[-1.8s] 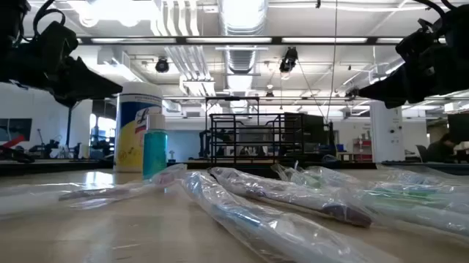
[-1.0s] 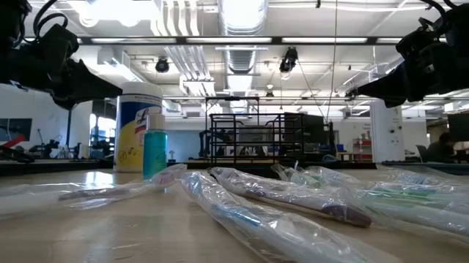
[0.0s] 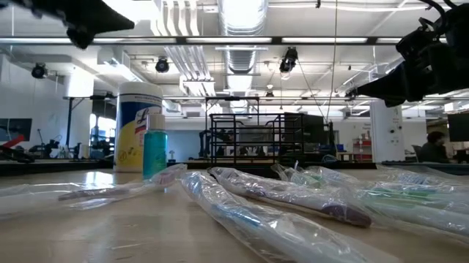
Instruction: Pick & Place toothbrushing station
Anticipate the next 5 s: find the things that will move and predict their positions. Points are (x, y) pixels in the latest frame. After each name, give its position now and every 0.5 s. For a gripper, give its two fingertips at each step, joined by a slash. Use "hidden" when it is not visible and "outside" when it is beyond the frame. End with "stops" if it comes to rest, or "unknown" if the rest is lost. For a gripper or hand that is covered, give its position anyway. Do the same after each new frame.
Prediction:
robot's left gripper: (137, 32)/(137, 32) (170, 22)/(171, 22) (173, 46)/(177, 40) (157, 82)/(167, 80) (151, 103)/(161, 102) (150, 111)/(159, 108) (148, 107)/(161, 101) (152, 107)/(167, 100) (149, 122)/(163, 115) (154, 121)/(166, 115) (154, 128)/(164, 123)
robot's right gripper: (356, 91)/(356, 91) (356, 91)/(356, 91) (354, 76)/(354, 76) stops

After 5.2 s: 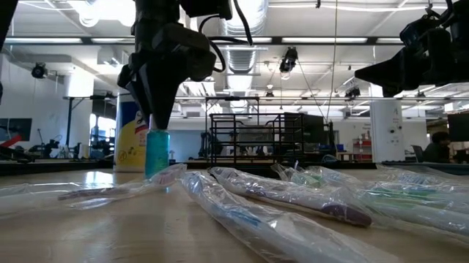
small bottle of blue mouthwash: (158, 148) (170, 134) (182, 71) (181, 29) (166, 29) (157, 42) (168, 19) (205, 5) (240, 4) (254, 38) (254, 81)
robot's left gripper: (155, 127)/(161, 124) (168, 108)/(170, 104) (175, 55)/(175, 49) (164, 3)/outside (146, 20)/(142, 12) (140, 41)/(135, 34) (149, 17)/(145, 9) outside outside (242, 34)/(237, 32) (243, 71)/(238, 69)

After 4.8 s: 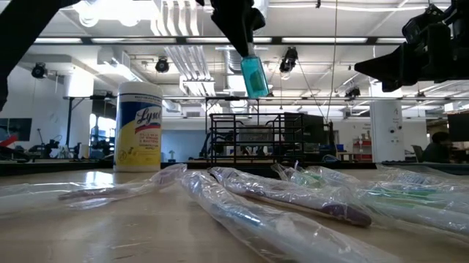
small bottle of blue mouthwash: (254, 71) (255, 97) (254, 113) (254, 128) (251, 143) stops
robot's left gripper: (242, 59)/(238, 57) (245, 83)/(240, 82) (246, 106)/(241, 106) (246, 114)/(241, 113) (245, 124)/(240, 124) (245, 125)/(239, 124) (246, 123)/(239, 123) (246, 107)/(238, 106) (230, 45)/(227, 41) (172, 15)/(172, 14) (157, 29)/(157, 29)

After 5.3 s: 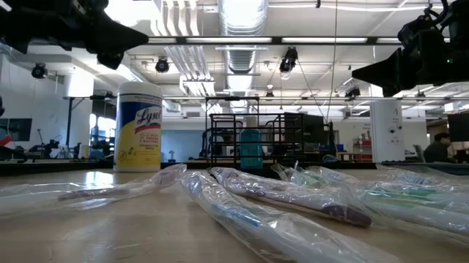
robot's left gripper: (144, 34)/(144, 34) (132, 46)/(132, 46) (129, 59)/(129, 59) (129, 69)/(128, 69) (130, 72)/(130, 72) (130, 80)/(130, 79) (130, 80)/(130, 80) (129, 84)/(129, 84) stops
robot's right gripper: (351, 74)/(351, 74) (351, 74)/(351, 74) (352, 65)/(352, 65) (377, 32)/(376, 32) outside outside outside outside outside outside outside

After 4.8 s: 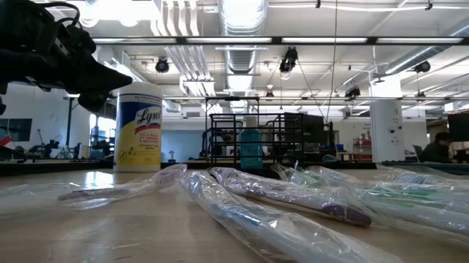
small bottle of blue mouthwash: hidden hidden hidden hidden hidden hidden (303, 47) (279, 65) (252, 70) (260, 85) (268, 103)
robot's left gripper: (129, 86)/(128, 86) (129, 86)/(128, 86) (129, 86)/(128, 86) (129, 86)/(128, 86) (128, 88)/(128, 88) (129, 90)/(129, 89) (130, 90)/(130, 89) (129, 95)/(128, 95) (128, 98)/(128, 97) stops
robot's right gripper: outside outside outside outside outside outside (322, 16)/(320, 23) (283, 51)/(279, 54) (256, 51)/(251, 53) (269, 70)/(263, 72) (278, 88)/(272, 89)

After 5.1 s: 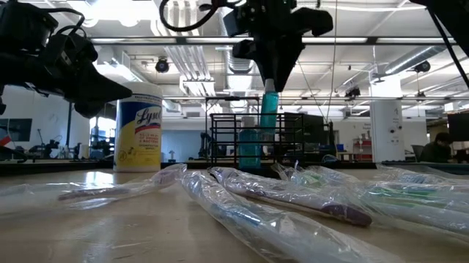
small bottle of blue mouthwash: (269, 107) (265, 118) (266, 129) (266, 140) (270, 142) stops
robot's left gripper: (127, 99)/(127, 98) (127, 99)/(127, 98) (127, 102)/(126, 101) (127, 103)/(127, 102) (127, 103)/(127, 102) (123, 113)/(123, 112) (128, 103)/(128, 103) (158, 120)/(158, 120) (193, 140)/(193, 139) (205, 144)/(205, 144) (210, 141)/(210, 141)
robot's right gripper: (276, 92)/(270, 92) (272, 103)/(265, 103) (272, 125)/(266, 125) (274, 123)/(264, 124) (266, 85)/(257, 87) (284, 9)/(280, 14) (332, 63)/(332, 63) (342, 106)/(342, 106) (332, 140)/(332, 140) (317, 151)/(317, 151) (308, 147)/(308, 147)

